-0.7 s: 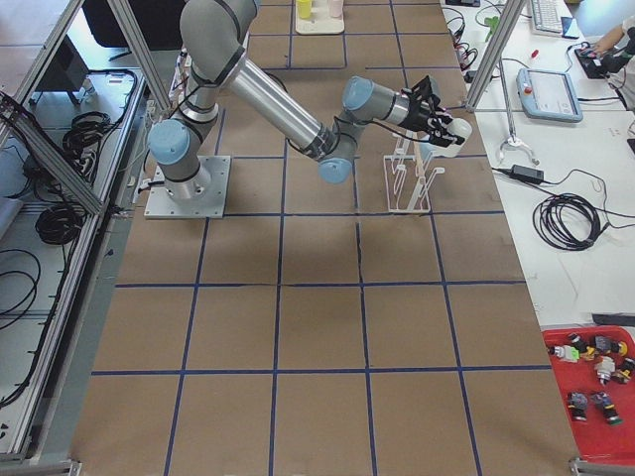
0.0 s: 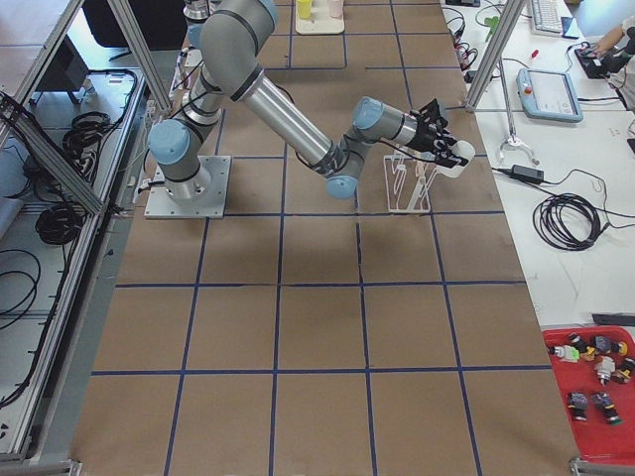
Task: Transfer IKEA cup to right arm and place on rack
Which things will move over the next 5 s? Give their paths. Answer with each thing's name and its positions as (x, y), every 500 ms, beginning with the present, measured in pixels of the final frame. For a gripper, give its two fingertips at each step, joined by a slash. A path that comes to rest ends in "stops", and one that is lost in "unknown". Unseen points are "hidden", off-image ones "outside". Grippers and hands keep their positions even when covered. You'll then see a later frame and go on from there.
white IKEA cup: (456, 159) (448, 167) (440, 175) (436, 179) stops
robot's right gripper: (463, 148)/(467, 164) (455, 152)/(460, 168) (450, 150)/(454, 171) (446, 136)/(452, 158) (427, 115)/(431, 138) (399, 91)/(400, 116) (358, 73)/(357, 95) (340, 65)/(338, 86) (338, 63)/(336, 84) stops

